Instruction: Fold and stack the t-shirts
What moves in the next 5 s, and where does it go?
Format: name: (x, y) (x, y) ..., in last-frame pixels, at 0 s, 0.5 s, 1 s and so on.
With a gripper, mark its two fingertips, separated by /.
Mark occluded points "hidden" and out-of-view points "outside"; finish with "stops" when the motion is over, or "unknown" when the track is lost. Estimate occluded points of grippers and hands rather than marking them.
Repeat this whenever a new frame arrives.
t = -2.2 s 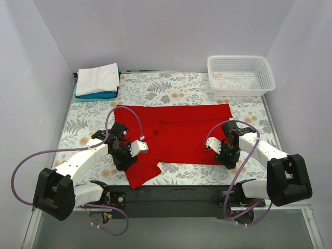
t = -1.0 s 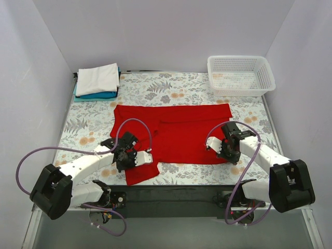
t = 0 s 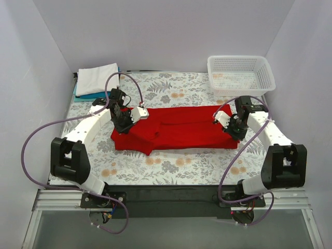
robot's left gripper: (127, 133)/(128, 133) (127, 124)/(127, 125) (127, 120)/(128, 121) (129, 120)/(129, 120) (127, 115)/(129, 118) (117, 133)/(122, 134) (119, 138)/(121, 138) (117, 143)/(118, 143) (137, 122)/(140, 125) (146, 134)/(150, 137) (148, 133)/(152, 135)
robot's right gripper: (235, 140)/(235, 140) (232, 130)/(232, 130) (230, 126)/(230, 126) (230, 128)/(230, 128) (229, 131)/(231, 125) (232, 126)/(237, 122) (228, 141)/(231, 139) (229, 142)/(231, 140) (228, 134)/(231, 132) (227, 138)/(230, 136) (228, 141)/(231, 138)

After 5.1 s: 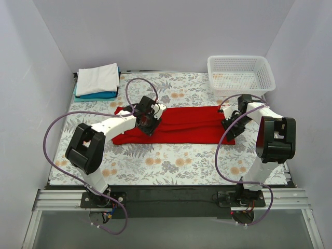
robot's left gripper: (149, 131)/(153, 134) (149, 134)/(152, 136) (153, 126)/(154, 127) (156, 121)/(157, 122) (126, 114)/(133, 115) (130, 137)/(135, 136) (133, 132)/(134, 132) (137, 116)/(137, 115) (127, 114)/(131, 111) (145, 120)/(145, 120) (151, 109)/(152, 109)
robot's right gripper: (228, 141)/(231, 139) (228, 141)/(231, 139) (228, 141)/(231, 139) (227, 140)/(231, 138) (211, 122)/(214, 118) (207, 132)/(210, 129) (209, 134)/(212, 131) (210, 135)/(213, 132) (212, 137)/(214, 134) (214, 129)/(216, 128) (215, 130)/(216, 128)

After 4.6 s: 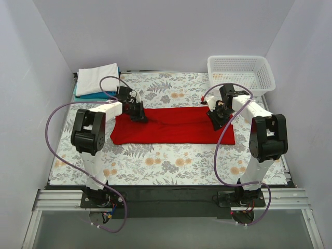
red t-shirt: (173, 125) (173, 125) (173, 125) (179, 130) (174, 125) (173, 124) (170, 126) stops
robot's left gripper: (147, 122)/(148, 121) (149, 112)/(150, 112) (136, 125)/(139, 125) (141, 114)/(143, 114) (148, 96)/(152, 97) (148, 109)/(152, 109) (155, 110)/(159, 110) (141, 116)/(145, 118) (164, 159)/(162, 166) (175, 172)/(172, 177) (180, 173)/(177, 179)
robot's right gripper: (215, 130)/(216, 128) (215, 128)/(217, 126) (215, 126)/(217, 124) (214, 147)/(215, 145) (181, 150)/(181, 147) (198, 151)/(198, 150) (177, 166)/(178, 163) (179, 145)/(180, 141) (196, 140)/(199, 138) (198, 138)/(202, 136) (198, 139)/(201, 137)

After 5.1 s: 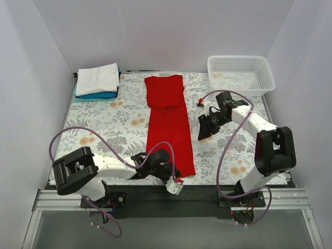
robot's left gripper: (181, 173)/(177, 179) (180, 176)/(180, 177) (179, 174)/(178, 175) (174, 176)/(173, 176) (173, 176)/(173, 177) (172, 175)/(172, 176) (169, 177)/(168, 177) (167, 182)/(167, 183) (173, 172)/(172, 177) (161, 149)/(162, 152) (158, 153)/(160, 153)
robot's right gripper: (198, 139)/(201, 137) (198, 139)/(201, 137) (198, 140)/(201, 138) (197, 137)/(200, 136) (172, 118)/(174, 116) (170, 126)/(171, 124) (170, 125)/(171, 124) (169, 125)/(171, 123) (180, 118)/(184, 116) (182, 136)/(184, 135) (186, 138)/(187, 137)

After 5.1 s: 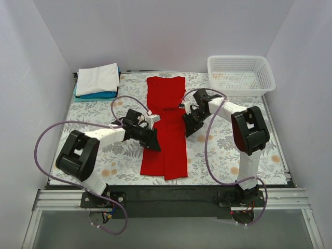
red t-shirt: (165, 128) (165, 128) (165, 128) (166, 127) (166, 125) (166, 115) (166, 109) stops
robot's left gripper: (159, 149)/(161, 150) (147, 159)/(146, 167) (144, 167)/(142, 175) (147, 170)/(146, 175) (151, 167)/(150, 169) (155, 133)/(155, 134) (154, 112)/(154, 113) (153, 111)/(153, 112) (144, 106)/(146, 110) (151, 132)/(152, 136) (151, 135)/(152, 140)
robot's right gripper: (186, 136)/(189, 134) (188, 155)/(187, 142) (186, 175)/(181, 164) (183, 176)/(180, 170) (183, 171)/(183, 171) (180, 129)/(180, 129) (180, 110)/(180, 110) (178, 112)/(178, 112) (185, 103)/(186, 97) (179, 136)/(179, 129) (181, 142)/(181, 136)

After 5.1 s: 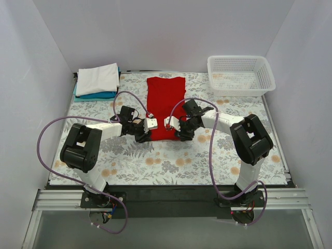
red t-shirt: (166, 108) (167, 106) (169, 113) (168, 128) (168, 138) (168, 148) (167, 152) (167, 152) (167, 151) (167, 148) (166, 145)
robot's left gripper: (151, 135)/(152, 140) (152, 130)/(152, 131) (154, 136)/(154, 137) (153, 128)/(153, 129) (154, 119)/(155, 119) (149, 143)/(150, 143) (155, 132)/(156, 139) (164, 140)/(164, 146) (165, 143)/(165, 144) (165, 128)/(166, 129) (164, 124)/(164, 126)
robot's right gripper: (181, 141)/(181, 136) (182, 130)/(182, 130) (186, 132)/(186, 132) (186, 130)/(186, 130) (184, 125)/(184, 125) (182, 145)/(182, 145) (175, 121)/(175, 120) (168, 133)/(169, 132) stops

